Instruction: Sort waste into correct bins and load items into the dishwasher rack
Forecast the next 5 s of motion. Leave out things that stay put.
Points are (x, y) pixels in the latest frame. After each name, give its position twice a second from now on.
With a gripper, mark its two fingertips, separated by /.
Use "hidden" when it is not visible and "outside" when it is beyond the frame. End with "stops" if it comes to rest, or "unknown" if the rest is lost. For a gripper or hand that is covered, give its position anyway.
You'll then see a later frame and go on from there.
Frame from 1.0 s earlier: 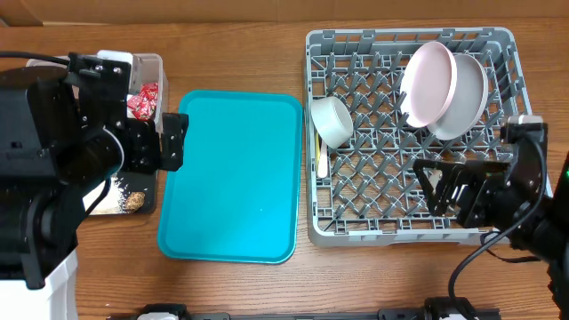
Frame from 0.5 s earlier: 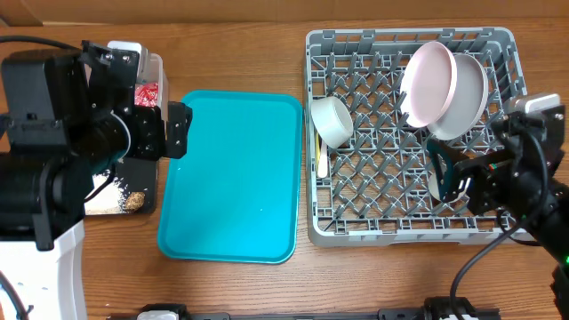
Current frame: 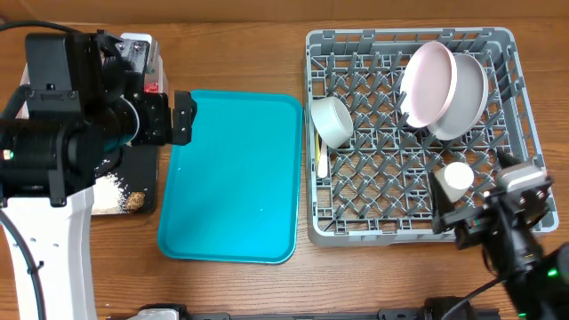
robot's left gripper: (138, 102)/(195, 108) (142, 101)/(197, 105) (143, 101)/(198, 105) (143, 101)/(198, 105) (143, 101)/(198, 105) (137, 107)/(195, 112) (90, 138)/(163, 147) (117, 184)/(178, 184) (142, 184)/(193, 183) (146, 188)/(195, 188) (146, 188)/(195, 188)
robot's right gripper: (430, 175)/(495, 156) (412, 204)/(464, 195) (401, 193)/(449, 184) (395, 192)/(440, 184) stops

